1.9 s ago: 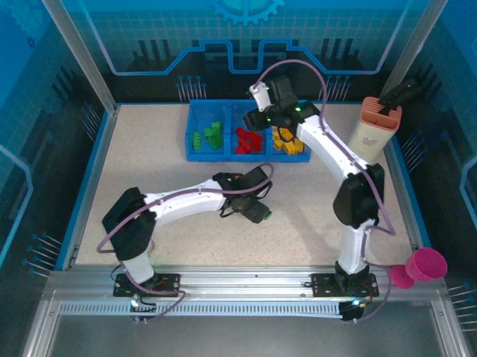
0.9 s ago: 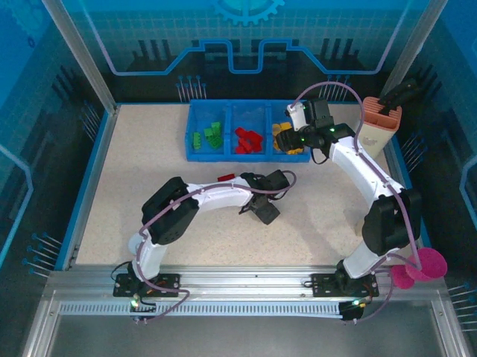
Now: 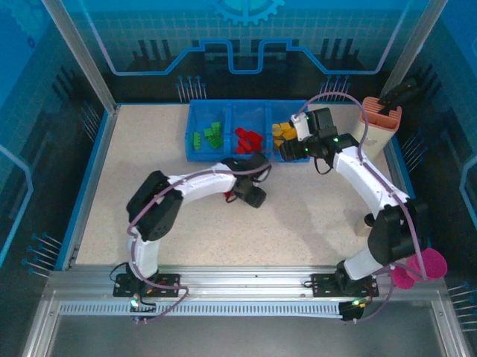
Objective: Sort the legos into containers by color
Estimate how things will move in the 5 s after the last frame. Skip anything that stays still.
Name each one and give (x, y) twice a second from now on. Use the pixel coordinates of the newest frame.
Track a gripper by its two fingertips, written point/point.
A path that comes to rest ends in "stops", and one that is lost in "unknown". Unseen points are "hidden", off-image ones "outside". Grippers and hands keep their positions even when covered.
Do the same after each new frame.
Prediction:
green lego brick: hidden (200, 142) (200, 130) (201, 126) stops
robot's left gripper: (243, 192)/(256, 200) (207, 130)/(224, 132) (199, 123)/(215, 123) (200, 115)/(216, 115) (199, 112)/(216, 111) (201, 101)/(216, 101) (175, 100)/(192, 100) (162, 129)/(180, 129) (151, 149)/(171, 151) stops
robot's right gripper: (284, 150)/(303, 143) (286, 174)/(305, 169) (276, 184)/(294, 177) (275, 186)/(293, 180) (273, 189)/(290, 181) (245, 197)/(261, 189) (222, 201)/(238, 192) (226, 196)/(235, 191) (241, 167)/(248, 162) (240, 135)/(247, 132) (241, 127)/(251, 123)

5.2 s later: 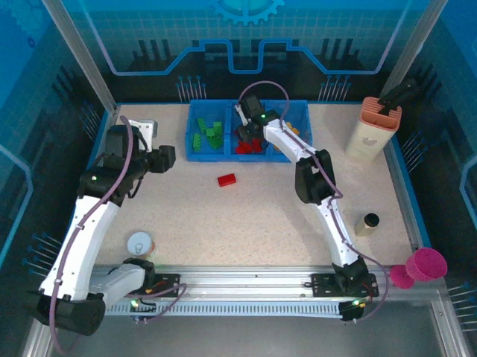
long red lego brick: (227, 180) (227, 180) (227, 180) (227, 180) (226, 180) (233, 162) (243, 133) hidden (254, 120) stops
robot's left gripper: (150, 150)/(170, 151) (150, 149)/(170, 151) (148, 154)/(170, 156) (149, 156)/(171, 159) (149, 156)/(172, 159) (150, 155)/(172, 158) (152, 156)/(174, 159) (152, 156)/(174, 159) (148, 150)/(174, 152) (139, 161)/(168, 158) (143, 179)/(170, 175)
robot's right gripper: (242, 136)/(252, 131) (229, 146)/(239, 132) (224, 185)/(222, 164) (226, 190)/(222, 170) (229, 192)/(227, 181) (243, 164)/(243, 157) (252, 126)/(255, 119) (251, 115)/(256, 105) (250, 124)/(261, 101) (289, 169)/(314, 157) (315, 180)/(342, 177)

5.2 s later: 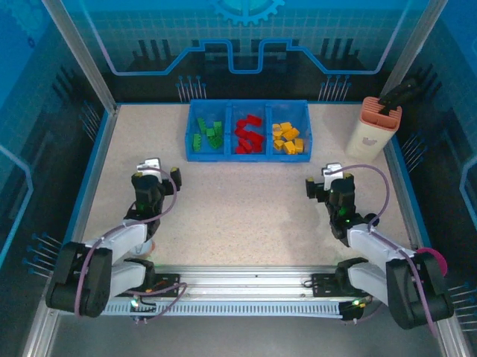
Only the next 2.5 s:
robot's left gripper: (145, 172)/(172, 169) (155, 170)/(181, 170) (153, 167)/(178, 166) stops
robot's right gripper: (313, 178)/(340, 175) (307, 170)/(333, 165) stops

